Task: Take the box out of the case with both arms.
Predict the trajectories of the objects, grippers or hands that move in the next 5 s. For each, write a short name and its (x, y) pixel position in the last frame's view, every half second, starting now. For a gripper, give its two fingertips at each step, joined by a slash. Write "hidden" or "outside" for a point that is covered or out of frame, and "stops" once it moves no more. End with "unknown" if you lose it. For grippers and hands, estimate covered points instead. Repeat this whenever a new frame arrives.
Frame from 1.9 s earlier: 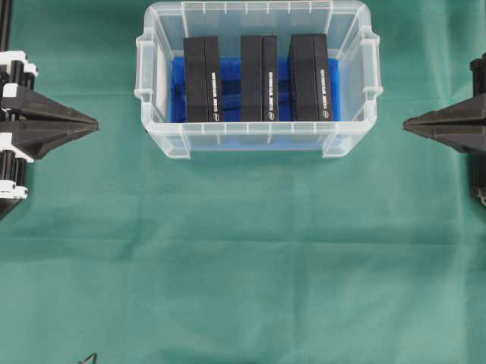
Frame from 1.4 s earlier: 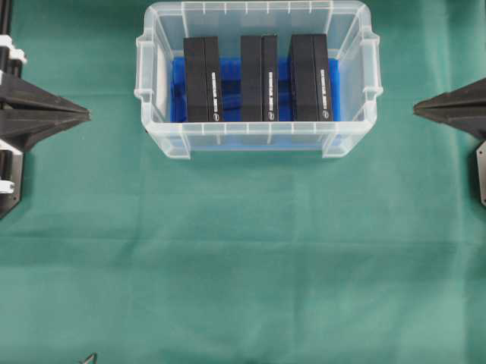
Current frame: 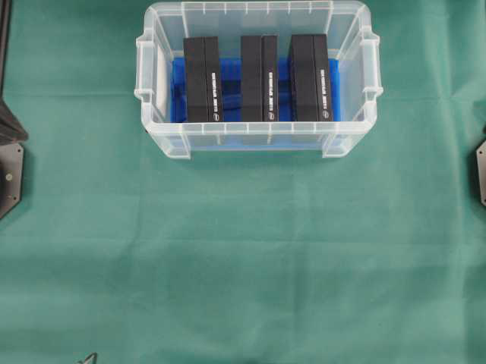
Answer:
left gripper: (27, 134)/(27, 138) outside outside outside outside (0, 72)/(9, 74) (0, 72)/(24, 74) (0, 72)/(34, 73) (12, 72)/(57, 71) (54, 67)/(107, 66) (111, 59)/(164, 59)
right gripper: (483, 127)/(483, 131) outside outside outside outside (484, 55)/(484, 52) (472, 59)/(484, 55) (462, 62)/(484, 57) (428, 63)/(470, 56) (378, 63)/(431, 55) (332, 59)/(383, 52)

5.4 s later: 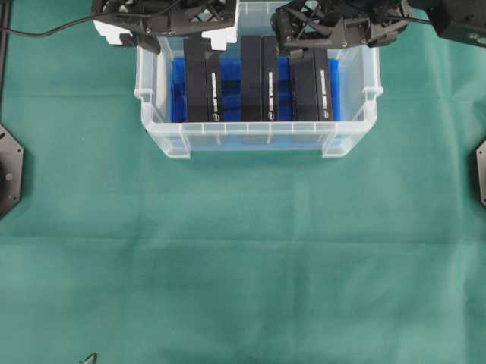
left gripper: (157, 52)/(210, 55) (165, 55)/(218, 56) (174, 57)/(225, 57) (175, 58)/(226, 58) (175, 58)/(226, 58) (175, 58)/(226, 58) (175, 58)/(226, 58) (175, 59)/(226, 60) (174, 71)/(222, 73) (178, 75)/(224, 77) (182, 80)/(226, 82)
right gripper: (295, 57)/(345, 50) (295, 58)/(343, 51) (294, 60)/(341, 53) (294, 60)/(341, 53) (294, 60)/(341, 53) (294, 60)/(341, 53) (294, 60)/(341, 53) (293, 65)/(340, 58) (292, 81)/(336, 74) (289, 84)/(332, 78) (286, 87)/(327, 81)

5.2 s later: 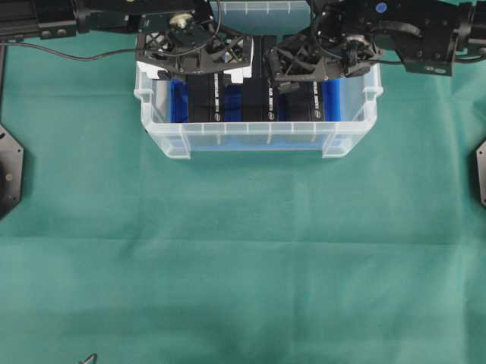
black box: (206, 81) (204, 82) (203, 82) (205, 78) (208, 72) (210, 59) (207, 51) stops
black box: (304, 80) (308, 80) (310, 80) (317, 74) (325, 66) (332, 53) (336, 41) stops
left gripper: (184, 82)/(227, 83) (183, 82)/(224, 84) (183, 83)/(223, 84) (184, 73)/(226, 74) (186, 60)/(229, 62) (185, 38)/(231, 40) (178, 27)/(230, 30) stops
right gripper: (285, 88)/(325, 83) (289, 89)/(329, 83) (291, 89)/(331, 83) (296, 76)/(338, 71) (303, 60)/(347, 55) (308, 41)/(356, 35) (310, 26)/(363, 21) stops

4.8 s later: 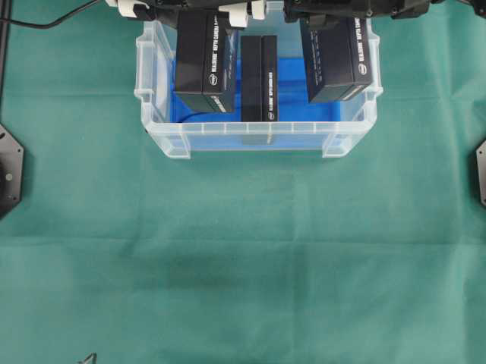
black box: (207, 50) (207, 51) (210, 86) (207, 167) (203, 219) (202, 213) (202, 210) (202, 210) (202, 210) (199, 216) (197, 229)
black box: (336, 42) (336, 45) (340, 82) (344, 160) (345, 216) (345, 223) (345, 223) (344, 221) (344, 221) (341, 224) (327, 235)
left gripper: (177, 25)/(230, 28) (177, 26)/(230, 29) (182, 71)/(235, 73) (178, 159)/(231, 161) (174, 215)/(228, 217) (173, 209)/(227, 211) (173, 207)/(227, 209) (173, 207)/(227, 209) (173, 207)/(227, 209) (171, 214)/(224, 216) (172, 228)/(221, 230)
right gripper: (311, 27)/(364, 21) (310, 31)/(363, 25) (313, 81)/(368, 74) (316, 166)/(373, 158) (317, 224)/(375, 216) (317, 231)/(374, 223) (317, 232)/(373, 224) (316, 230)/(372, 222) (316, 230)/(372, 222) (313, 233)/(369, 224) (302, 244)/(353, 234)

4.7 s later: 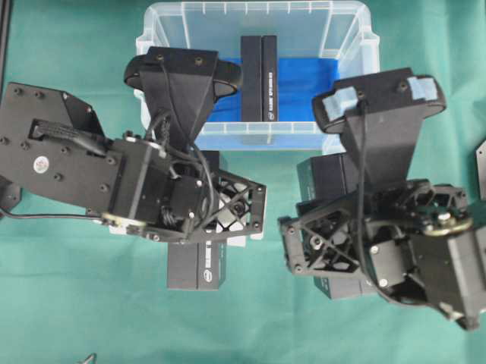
black box: (197, 220) (197, 235) (200, 248) (210, 253) (214, 254) (215, 256) stops
black box: (339, 225) (318, 242) (302, 255) (300, 255) (299, 252) stops
left gripper: (170, 218)/(222, 221) (173, 234)/(220, 236) (177, 248)/(221, 250) (188, 251)/(230, 254) (191, 249)/(234, 256) (185, 250)/(237, 258) (182, 249)/(239, 259) (186, 242)/(243, 251) (183, 228)/(244, 237) (181, 218)/(243, 226) (175, 217)/(238, 225)
right gripper: (311, 235)/(366, 226) (295, 251)/(343, 240) (282, 264)/(325, 252) (281, 264)/(322, 252) (279, 260)/(322, 248) (279, 261)/(328, 247) (280, 261)/(334, 246) (289, 256)/(345, 242) (311, 243)/(370, 232) (320, 235)/(381, 226) (326, 236)/(388, 227)

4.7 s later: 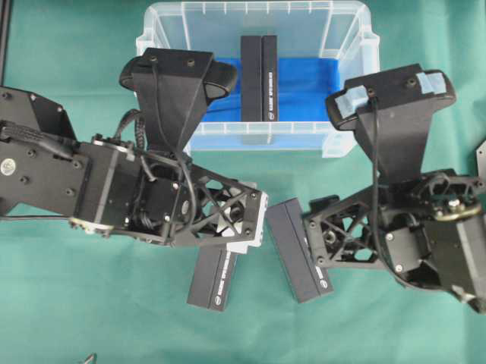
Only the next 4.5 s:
left gripper: (179, 215)/(242, 223) (172, 218)/(235, 226) (165, 222)/(228, 230) (77, 218)/(139, 225) (13, 213)/(62, 219) (0, 213)/(41, 218) (0, 186)/(40, 191) (0, 140)/(37, 144) (0, 96)/(40, 99) (0, 63)/(46, 64)
right gripper: (320, 234)/(381, 224) (332, 237)/(393, 229) (343, 241)/(406, 233) (413, 225)/(462, 217) (454, 209)/(484, 201) (457, 207)/(484, 199) (459, 176)/(484, 169) (464, 123)/(484, 116) (468, 78)/(484, 71) (469, 46)/(484, 39)

